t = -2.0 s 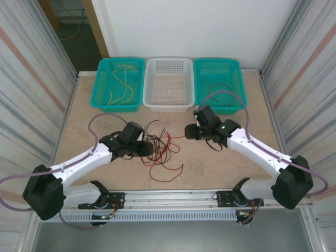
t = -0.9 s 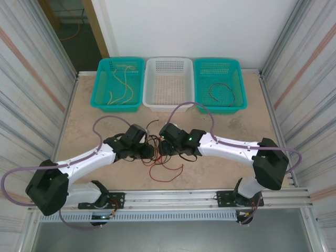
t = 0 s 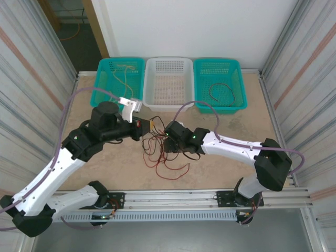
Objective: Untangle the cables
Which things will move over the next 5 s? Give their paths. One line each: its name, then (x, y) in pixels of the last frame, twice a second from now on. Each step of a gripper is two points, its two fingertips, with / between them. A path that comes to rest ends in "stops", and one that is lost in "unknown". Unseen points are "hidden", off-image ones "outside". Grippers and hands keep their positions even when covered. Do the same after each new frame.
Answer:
short black cable: (158, 128) (163, 112) (165, 92) (167, 72) (170, 93) stops
long red cable: (162, 150) (164, 150) (164, 150) (164, 150) (164, 150) (164, 150) (164, 150) (164, 150) (164, 150) (169, 143) (173, 136)
long black cable: (156, 144) (157, 143) (157, 143) (157, 143) (157, 143) (157, 143) (157, 143) (157, 143) (157, 143) (167, 141) (177, 140)
long black cable: (164, 149) (170, 151) (170, 151) (170, 151) (171, 151) (171, 151) (171, 151) (171, 151) (171, 151) (176, 150) (181, 149)
curled black cable: (154, 146) (155, 145) (155, 145) (155, 145) (155, 145) (155, 145) (155, 145) (155, 145) (155, 145) (165, 142) (176, 140)
thin red cable: (167, 162) (169, 161) (169, 161) (169, 161) (169, 161) (169, 161) (169, 161) (169, 161) (169, 161) (172, 160) (175, 158)
thin red cable: (156, 152) (158, 151) (158, 151) (158, 151) (158, 151) (158, 151) (158, 151) (158, 151) (158, 151) (167, 149) (177, 147)
robot's left gripper: (153, 124)/(154, 124) (147, 112)/(147, 112) (135, 81)/(136, 81) (157, 54)/(157, 54) (158, 69)/(164, 65) (154, 109)/(162, 109) (138, 142)/(146, 141) (137, 147)/(144, 146) (138, 150)/(145, 148) (145, 149)/(152, 147) (152, 150)/(158, 147)
robot's right gripper: (167, 146)/(176, 145) (181, 149)/(183, 150) (180, 146)/(192, 148) (188, 141)/(201, 143) (191, 141)/(204, 143) (186, 146)/(199, 146) (161, 152)/(171, 149) (158, 141)/(167, 140) (160, 133)/(161, 133) (157, 129)/(157, 129) (165, 118)/(166, 118)

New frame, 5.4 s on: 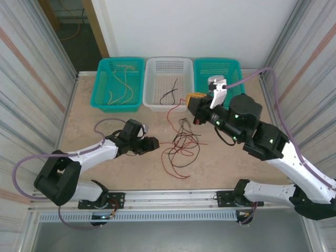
long red cable: (177, 131) (177, 127) (176, 122) (181, 119) (186, 119) (183, 124) (183, 115) (183, 112) (193, 99) (202, 85) (209, 75)
long black cable: (185, 138) (185, 134) (185, 129) (187, 129) (189, 136) (190, 147) (188, 145) (184, 137) (181, 136) (177, 135) (175, 135)
long black cable: (185, 149) (185, 143) (185, 138) (187, 143) (190, 158) (192, 167) (191, 166) (191, 166) (190, 162) (189, 157) (191, 153)
curled black cable: (184, 138) (185, 133) (185, 129) (186, 130) (188, 138) (190, 150) (188, 149) (184, 142) (180, 140) (176, 137) (173, 136)
thin red cable: (177, 157) (178, 154) (179, 151) (187, 152) (200, 156) (204, 160) (201, 154) (198, 153) (198, 150) (198, 147) (199, 144)
thin red cable: (184, 145) (183, 142) (182, 138) (183, 139) (186, 147) (189, 155) (188, 153) (185, 149) (186, 146) (187, 143) (188, 141)
robot's left gripper: (152, 149)/(159, 146) (160, 141)/(169, 142) (167, 141)/(176, 144) (171, 145)/(173, 146) (163, 137)/(173, 141) (174, 138)/(183, 142) (174, 137)/(181, 140) (179, 137)/(186, 137) (182, 138)/(188, 138) (174, 142)/(179, 142) (164, 146)/(167, 146)
robot's right gripper: (188, 96)/(189, 96) (198, 91)/(198, 91) (191, 92)/(191, 92) (204, 80)/(205, 79) (215, 78)/(215, 78) (202, 80)/(203, 79) (203, 67)/(203, 67) (202, 64)/(203, 64) (209, 55)/(210, 54) (234, 20)/(234, 20) (267, 4)/(267, 4)

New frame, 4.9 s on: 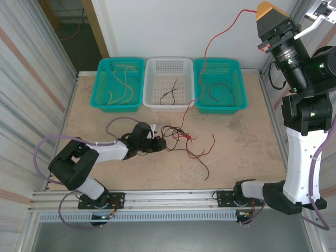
long red cable: (209, 75) (205, 79) (200, 88) (192, 117) (188, 118) (187, 109) (187, 100) (185, 96) (184, 91) (202, 64) (209, 84)
long black cable: (174, 134) (180, 137) (183, 140) (177, 140) (177, 140) (180, 140) (182, 138) (182, 137) (182, 137) (182, 143) (183, 143)
long black cable: (189, 154) (197, 150) (202, 147) (197, 145) (193, 135) (192, 127) (194, 125) (194, 121) (195, 116) (196, 127) (195, 130)
curled black cable: (172, 135) (177, 138) (181, 141) (175, 143) (172, 146) (170, 149) stops
thin red cable: (197, 145) (203, 143) (206, 140) (198, 137) (194, 135) (195, 134) (198, 137) (198, 139) (197, 142) (204, 141) (205, 141)
thin red cable: (187, 141) (193, 139) (196, 137) (191, 136) (190, 133) (192, 132) (194, 132) stops
robot's left gripper: (165, 145)/(167, 145) (163, 114)/(175, 120) (181, 118)/(189, 122) (180, 114)/(180, 114) (178, 104)/(178, 105) (181, 100)/(181, 100) (174, 75)/(175, 75) (179, 86)/(180, 86) (169, 72)/(170, 72) (184, 43)/(184, 43) (199, 66)/(203, 65)
robot's right gripper: (265, 4)/(266, 4) (244, 20)/(244, 20) (241, 22)/(241, 22) (227, 49)/(231, 54) (186, 125)/(196, 130) (196, 141)/(200, 143) (196, 136)/(205, 141) (187, 127)/(197, 129) (192, 124)/(193, 124) (197, 137)/(197, 137) (202, 139)/(203, 139)

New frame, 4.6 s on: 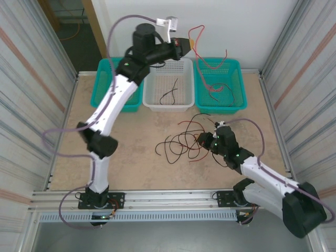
long red cable: (207, 60) (209, 90) stops
long black cable: (183, 143) (183, 143) (181, 141) (179, 139) (178, 132) (177, 121) (176, 110) (176, 104) (175, 98) (177, 99) (174, 102)
long black cable: (195, 130) (195, 130) (195, 131) (194, 133) (194, 135) (195, 137) (195, 140) (195, 141) (195, 142) (194, 143) (191, 145)
robot's left gripper: (192, 43)/(192, 43) (197, 72)/(207, 71) (167, 75)/(181, 76) (158, 124)/(171, 133) (168, 121)/(168, 122) (165, 102)/(165, 102) (168, 99)/(168, 99) (166, 89)/(166, 89) (163, 84)/(164, 84) (166, 83)/(166, 83) (167, 83)/(167, 84)
robot's right gripper: (198, 136)/(198, 136) (203, 140)/(203, 140) (195, 131)/(195, 131) (183, 123)/(183, 123) (181, 127)/(186, 127) (185, 138)/(195, 141) (169, 137)/(179, 137) (172, 144)/(174, 144) (168, 137)/(180, 138) (177, 131)/(192, 129) (186, 135)/(200, 131)

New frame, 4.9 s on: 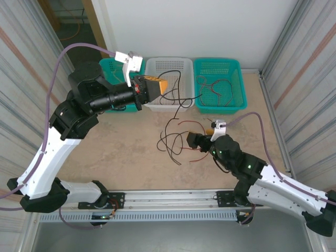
long black cable: (175, 102) (171, 101) (166, 87) (162, 74) (162, 65) (165, 58) (167, 60) (167, 72) (167, 84) (167, 91) (167, 91)
long black cable: (191, 145) (191, 145) (195, 146) (198, 147) (204, 143) (212, 136) (214, 127) (209, 115) (204, 104) (200, 94) (197, 88)
curled black cable: (170, 143) (170, 143) (170, 143) (171, 143) (172, 143) (174, 144) (175, 145) (175, 146) stops
robot's left gripper: (167, 83)/(167, 84) (166, 82)/(166, 83) (163, 73)/(164, 73) (136, 40)/(137, 41) (102, 22)/(103, 22) (143, 34)/(143, 35) (161, 48)/(161, 48) (158, 66)/(169, 63) (144, 83)/(153, 89) (169, 113)/(178, 130) (172, 116)/(179, 131)
robot's right gripper: (190, 132)/(206, 130) (159, 148)/(172, 138) (161, 143)/(161, 143) (189, 141)/(190, 141) (209, 145)/(210, 145) (201, 131)/(202, 131) (196, 134)/(197, 134) (193, 129)/(194, 129) (184, 112)/(184, 112) (168, 97)/(169, 96) (169, 88)/(169, 88)

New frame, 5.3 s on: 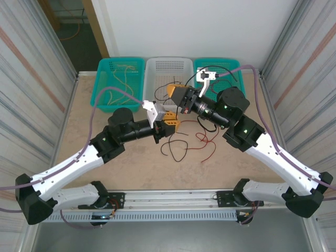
long black cable: (197, 86) (193, 76) (174, 71) (160, 67) (165, 69) (164, 87) (162, 88) stops
thin red cable: (208, 141) (208, 141) (208, 141) (208, 141) (208, 141) (208, 141) (208, 141) (208, 141) (208, 141) (206, 141) (200, 140)
robot's left gripper: (178, 118)/(180, 123) (177, 101)/(177, 101) (170, 70)/(171, 70) (165, 53)/(165, 53) (168, 47)/(169, 47) (158, 70)/(173, 70) (158, 88)/(170, 88) (156, 105)/(166, 105) (148, 117)/(157, 117) (151, 123)/(159, 123) (151, 122)/(159, 122)
robot's right gripper: (169, 87)/(170, 87) (185, 91)/(196, 93) (218, 123)/(231, 129) (215, 126)/(229, 132) (211, 128)/(225, 133) (211, 118)/(226, 124) (206, 127)/(219, 132) (199, 139)/(212, 141) (202, 136)/(215, 139) (199, 143)/(209, 145) (196, 143)/(201, 144)

